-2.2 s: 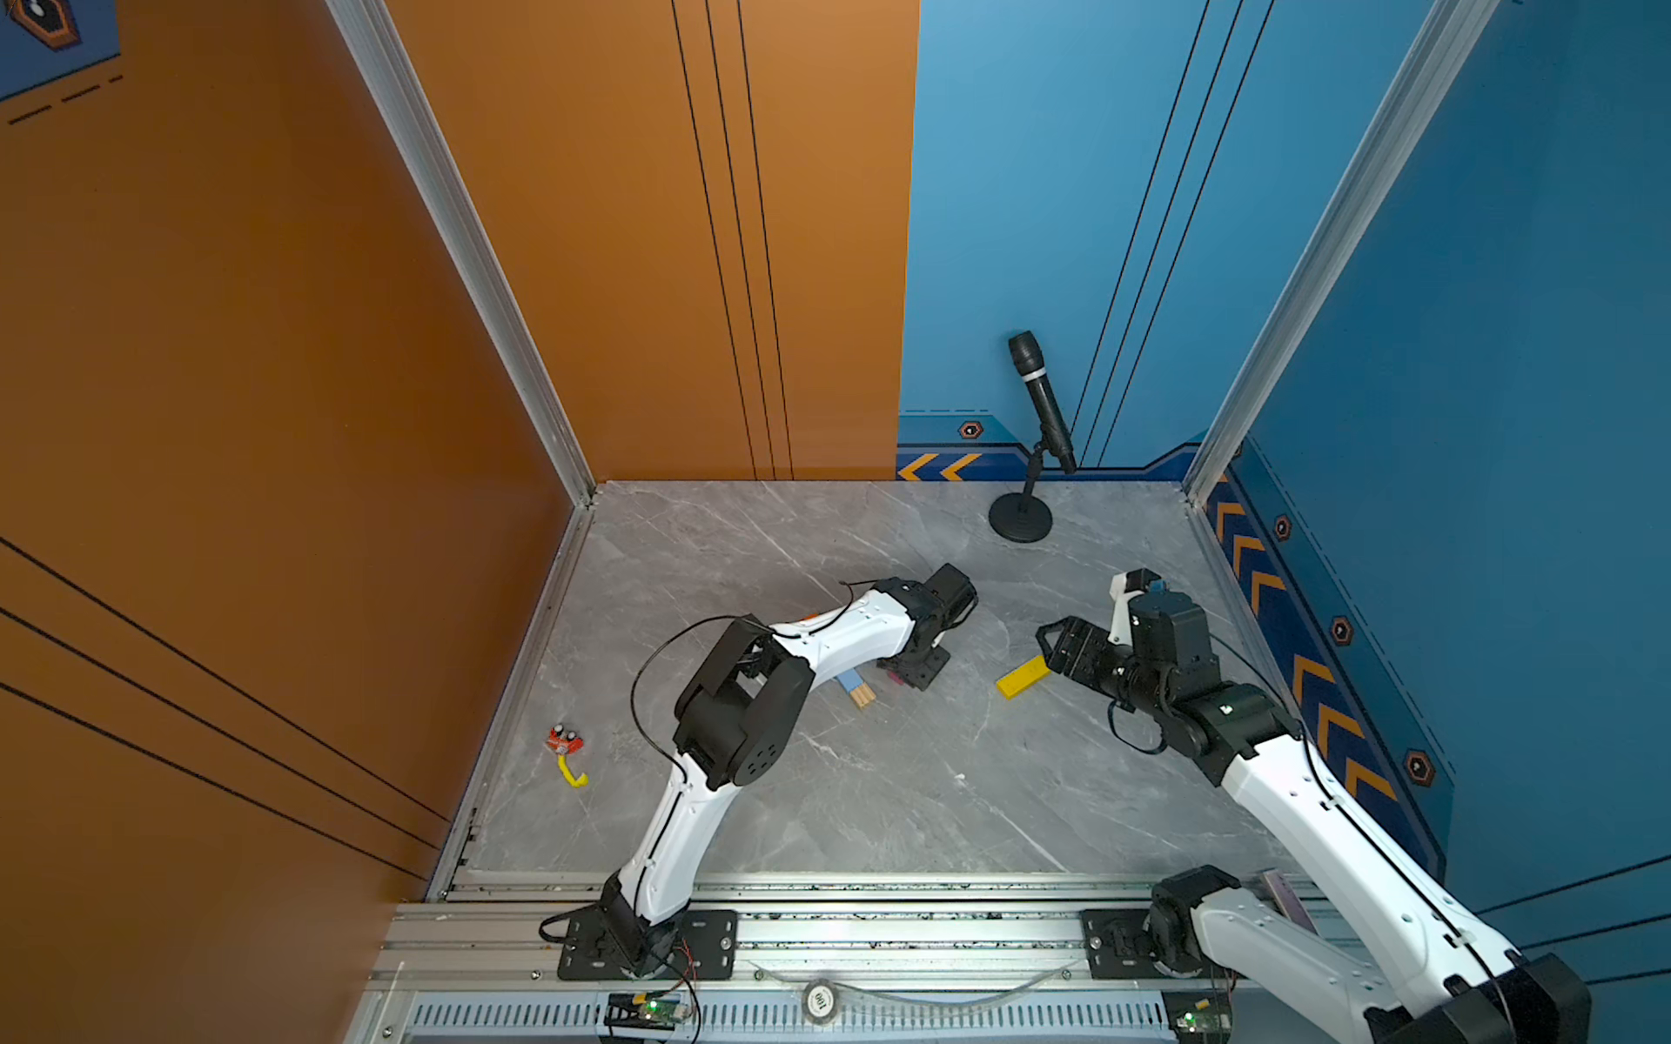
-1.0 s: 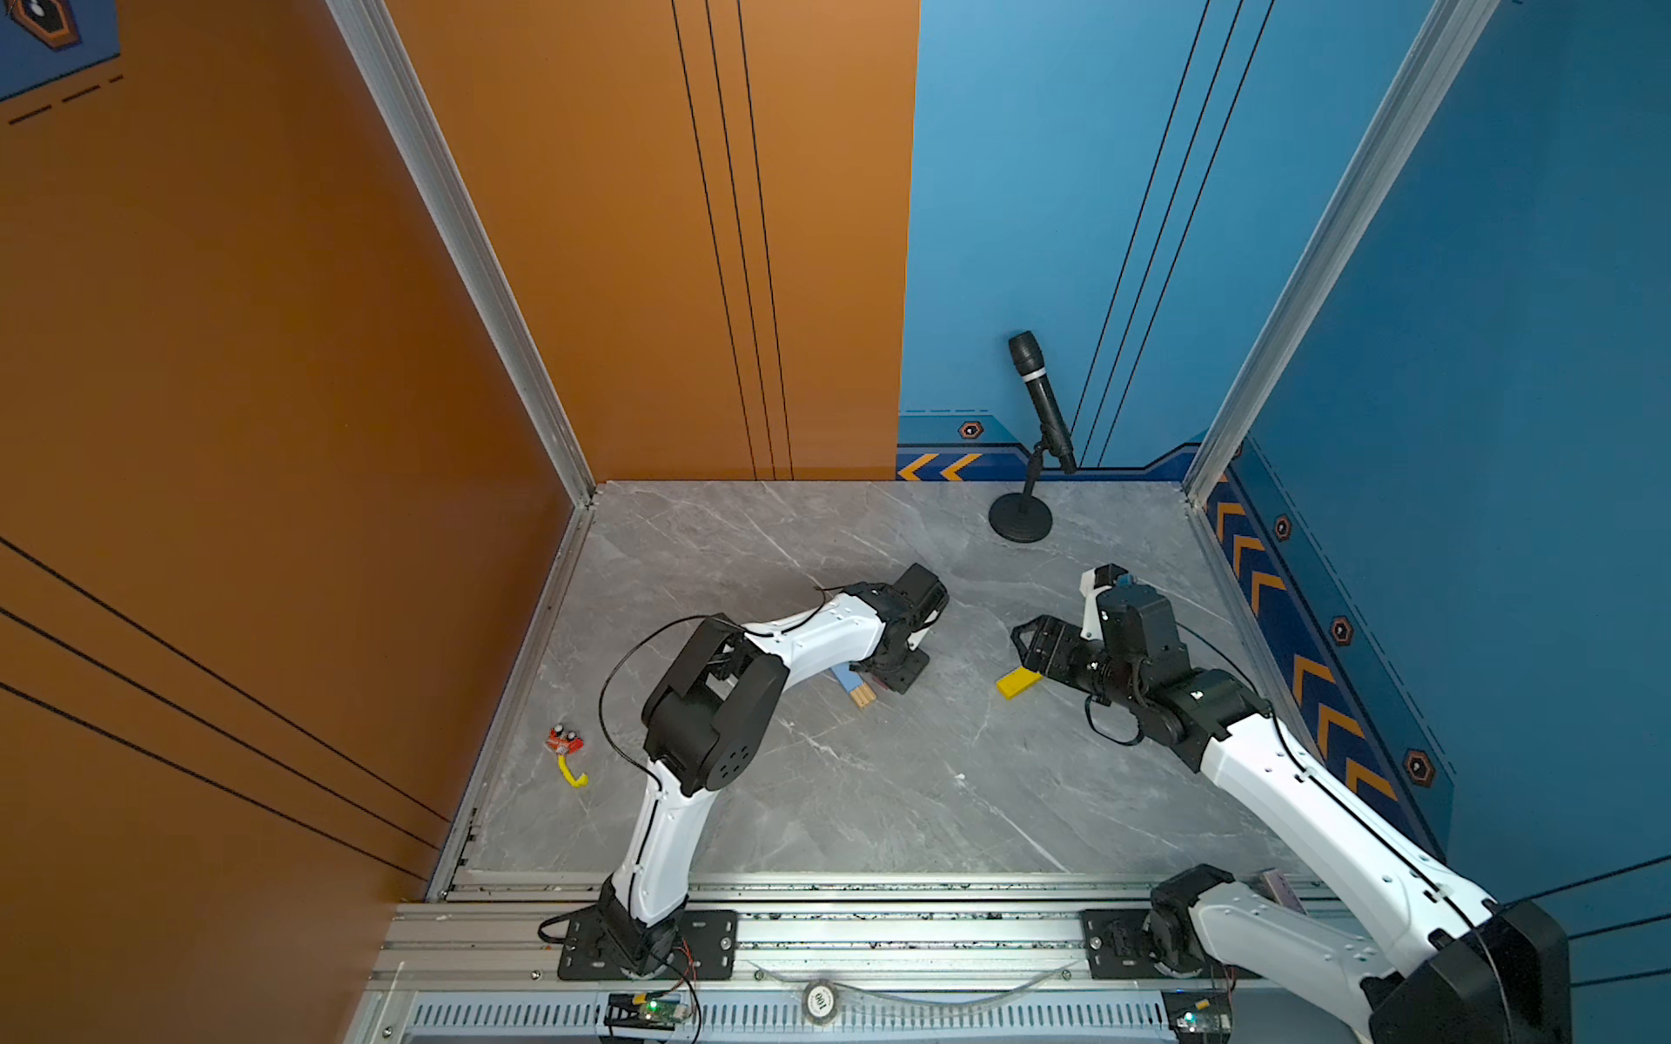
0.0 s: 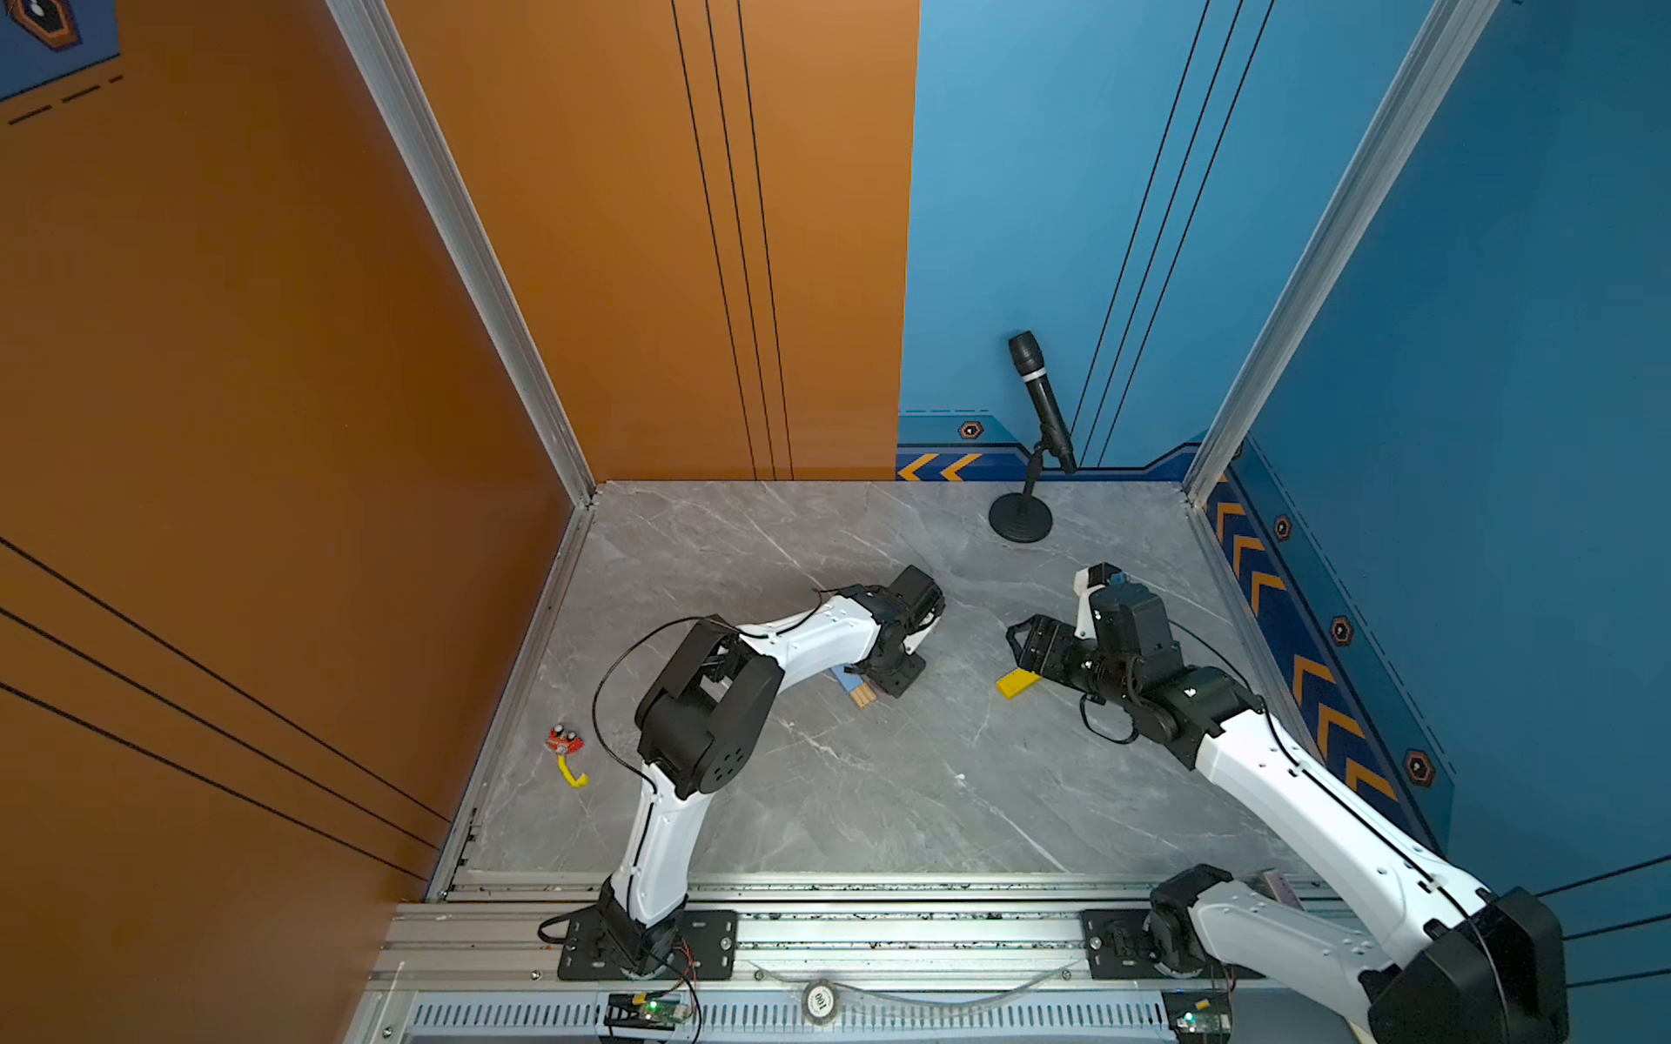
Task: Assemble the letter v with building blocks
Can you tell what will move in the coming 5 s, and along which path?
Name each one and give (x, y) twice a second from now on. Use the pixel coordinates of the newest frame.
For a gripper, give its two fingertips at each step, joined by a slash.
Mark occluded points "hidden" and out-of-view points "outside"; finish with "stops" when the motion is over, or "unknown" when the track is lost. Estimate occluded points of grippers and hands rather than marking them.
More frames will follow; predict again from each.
robot's left gripper: (884, 668)/(897, 679) (879, 665)/(903, 685) (894, 640)/(923, 664) (860, 554)/(885, 560) (784, 648)/(807, 646) (775, 670)/(798, 666) stops
robot's right gripper: (1009, 633)/(1051, 649) (1007, 631)/(1050, 646) (1009, 627)/(1052, 643) (1004, 619)/(1043, 633) (915, 640)/(946, 648) (877, 647)/(905, 653) (874, 651)/(901, 657) (880, 654)/(903, 659) stops

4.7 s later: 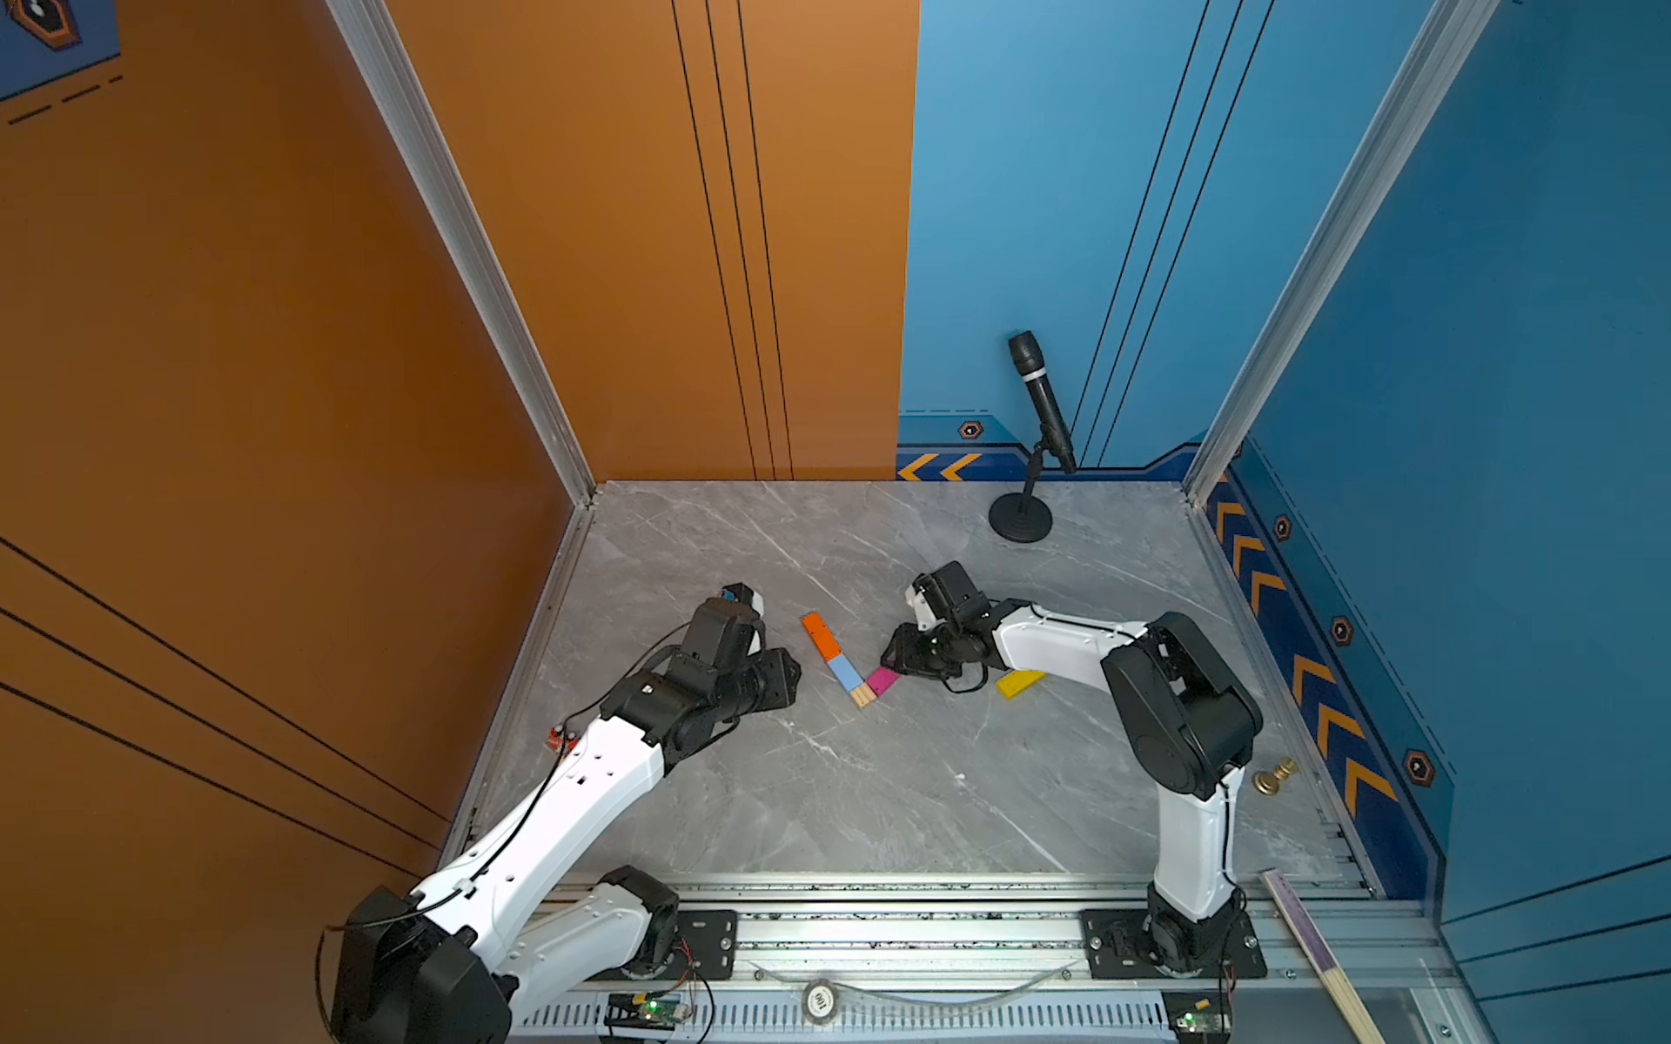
robot's right gripper: (882, 662)/(903, 665) (883, 664)/(904, 668) (886, 663)/(912, 667) (928, 623)/(959, 630) (1020, 645)/(1058, 659) (1038, 678)/(1083, 696) (1027, 684)/(1076, 703) (1007, 661)/(1054, 683) (1000, 659)/(1036, 676) (999, 666)/(1020, 674) (996, 663)/(1012, 669)

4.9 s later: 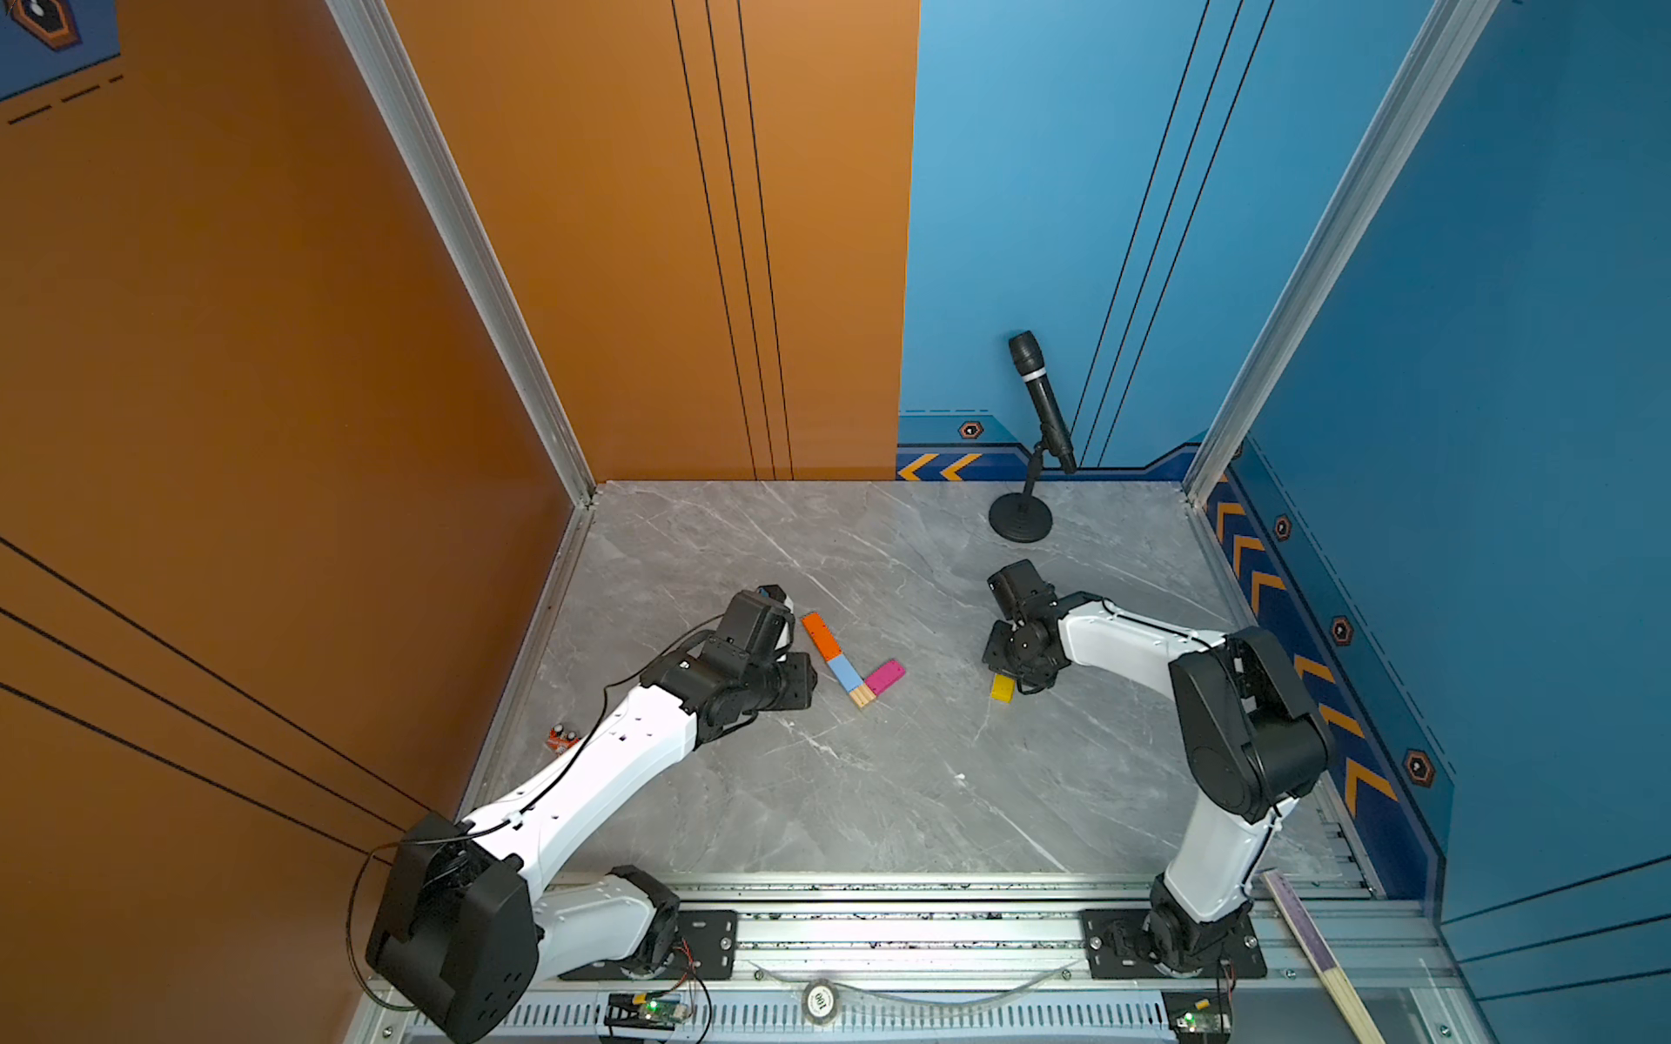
long yellow block: (1008, 676) (992, 666) (971, 650) (950, 642) (937, 638) (929, 638) stops
robot's left gripper: (790, 680)/(816, 680) (785, 680)/(811, 679) (774, 677)/(800, 674) (769, 676)/(795, 673) (766, 673)/(791, 669) (764, 671)/(789, 666) stops
robot's right gripper: (998, 664)/(1014, 670) (985, 653)/(1000, 660) (962, 638)/(976, 647) (944, 630)/(957, 640) (933, 625)/(946, 636) (925, 628)/(937, 638) (923, 629)/(935, 639) (919, 628)/(934, 641) (910, 617)/(938, 642) (905, 609)/(948, 649) (927, 583)/(971, 622)

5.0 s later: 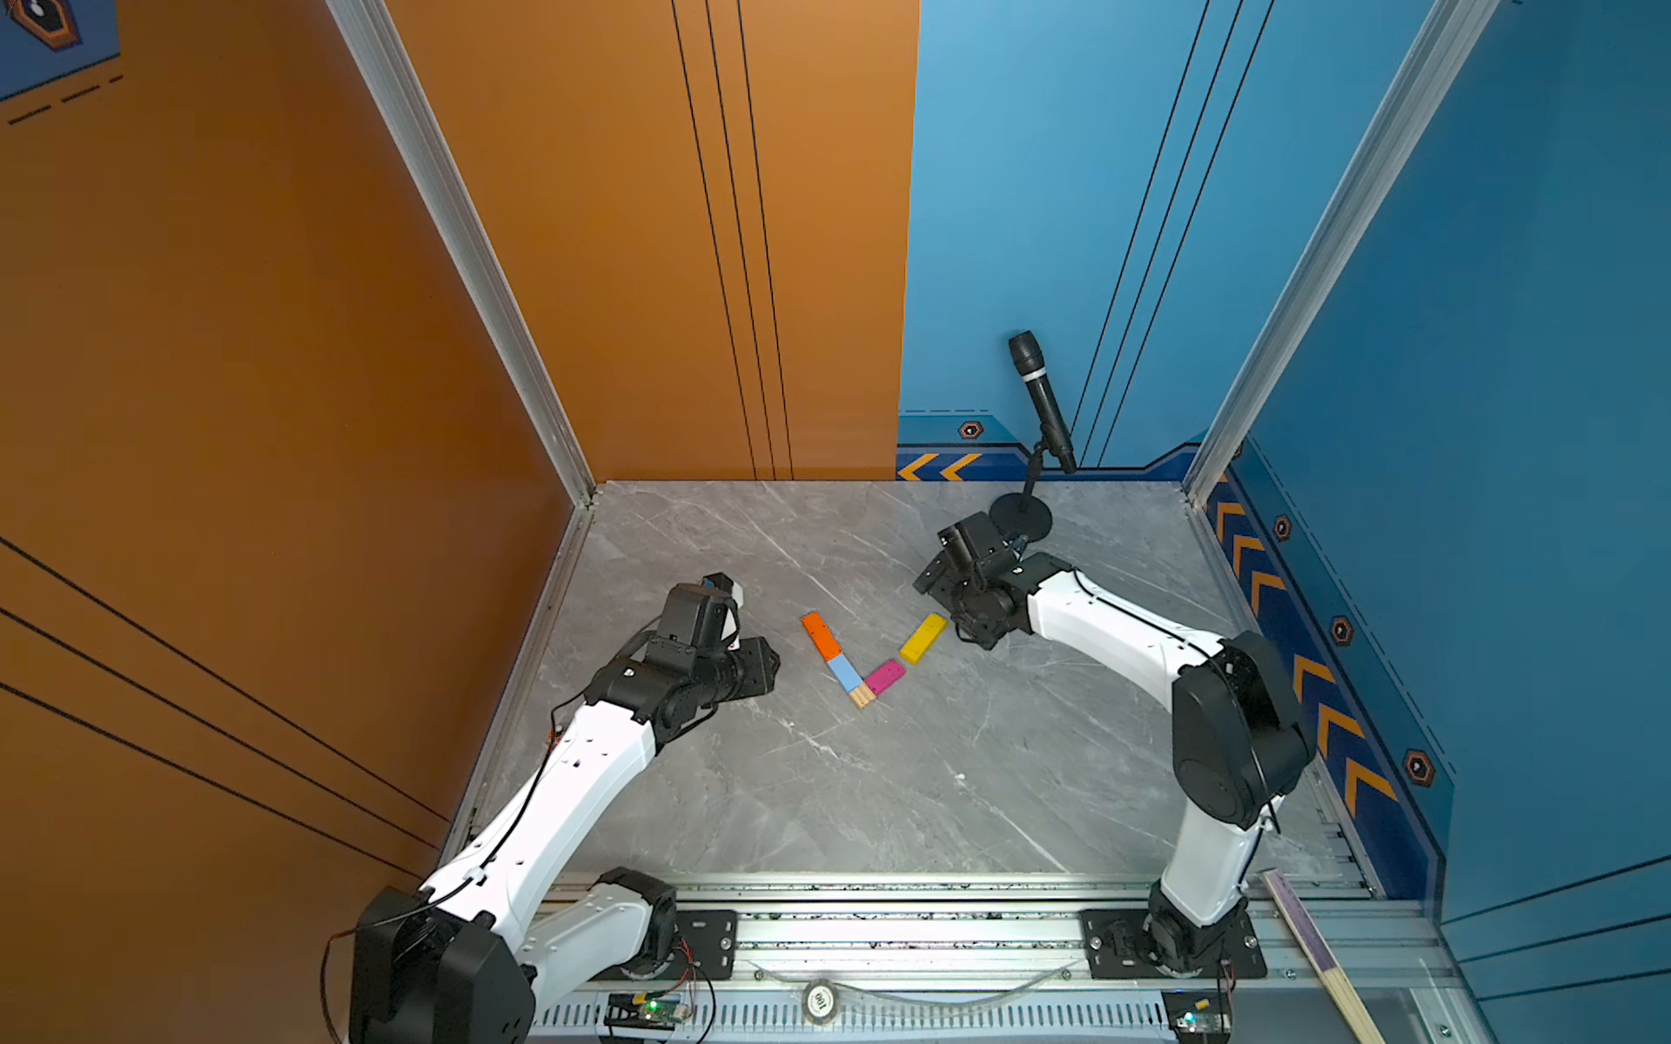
robot's left gripper: (753, 666)/(778, 661) (754, 669)/(778, 664) (755, 669)/(777, 664) (760, 668)/(782, 662) (761, 668)/(784, 662) (761, 668)/(784, 662) (761, 668)/(784, 663) (761, 668)/(784, 663) (798, 611)/(820, 608) (886, 590)/(904, 588) (904, 625)/(920, 624)

